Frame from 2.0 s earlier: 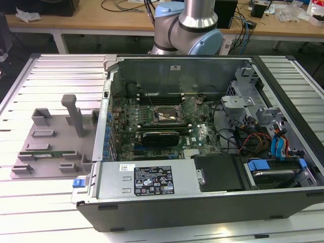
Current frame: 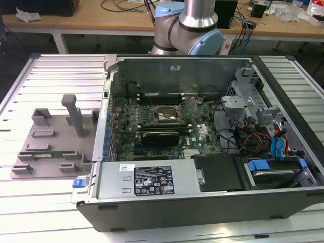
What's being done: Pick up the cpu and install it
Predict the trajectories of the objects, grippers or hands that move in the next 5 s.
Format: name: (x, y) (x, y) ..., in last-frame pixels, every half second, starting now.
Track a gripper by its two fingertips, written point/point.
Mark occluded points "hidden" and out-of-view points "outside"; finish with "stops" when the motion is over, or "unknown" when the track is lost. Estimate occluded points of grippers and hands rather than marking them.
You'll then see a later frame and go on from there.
square silver CPU: hidden hidden hidden hidden (0, 60) (3, 61) (7, 61) (12, 61) (17, 62) (20, 62) (25, 62)
gripper: (2, 63)/outside (4, 63)/outside (5, 63)/outside (8, 63)/outside (15, 63)/outside (22, 63)/outside (27, 63)/(1, 64) (32, 63)/(7, 64) (37, 63)/(11, 64) (41, 63)/(16, 64) (45, 63)/(20, 64)

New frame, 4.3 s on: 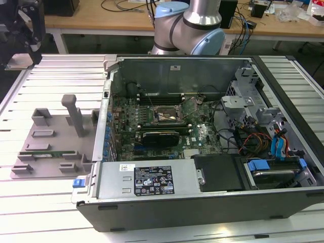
square silver CPU: (20, 62) (23, 62) (29, 62) (36, 62) (44, 63) (50, 63) (60, 64) (71, 66) (80, 67) (87, 68) (93, 69)
gripper: (39, 63)/(14, 64) (44, 63)/(19, 64) (48, 63)/(23, 65) (54, 64)/(29, 65) (61, 64)/(36, 65) (68, 65)/(44, 66) (76, 66)/(52, 67) (87, 67)/(63, 68) (96, 68)/(73, 70) (101, 70)/(78, 71) (107, 70)/(84, 71)

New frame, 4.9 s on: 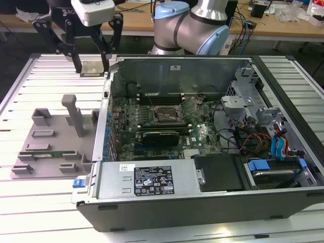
square silver CPU: (93, 69) (96, 69) (101, 70) (109, 70) (117, 71) (126, 71) (134, 72) (142, 73) (149, 74) (158, 75) (164, 78)
gripper: (105, 70)/(82, 71) (110, 71)/(88, 72) (114, 71)/(92, 72) (121, 72)/(98, 73) (130, 72)/(107, 73) (137, 73)/(115, 74) (146, 74)/(125, 75) (154, 75)/(132, 76) (161, 75)/(140, 77) (169, 76)/(148, 77) (174, 79)/(154, 81)

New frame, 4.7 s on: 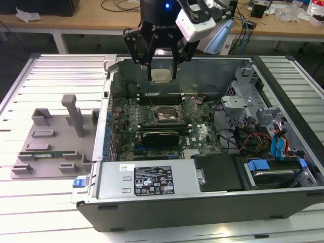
square silver CPU: (161, 76) (165, 79) (169, 81) (174, 82) (178, 83) (182, 84) (186, 85) (189, 86) (191, 86) (191, 86) (186, 87)
gripper: (172, 77)/(151, 78) (175, 80)/(155, 81) (180, 82)/(161, 83) (184, 83)/(164, 84) (187, 84)/(168, 85) (191, 85)/(173, 86) (195, 86)/(176, 87) (198, 86)/(180, 88) (200, 87)/(182, 88) (199, 87)/(181, 88) (193, 88)/(176, 89)

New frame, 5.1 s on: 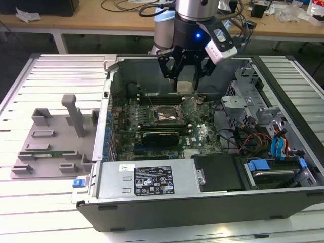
square silver CPU: (185, 88) (184, 89) (184, 91) (182, 92) (180, 93) (179, 94) stops
gripper: (193, 88)/(176, 89) (193, 90)/(175, 92) (192, 92)/(175, 93) (191, 94)/(174, 95) (189, 94)/(172, 95) stops

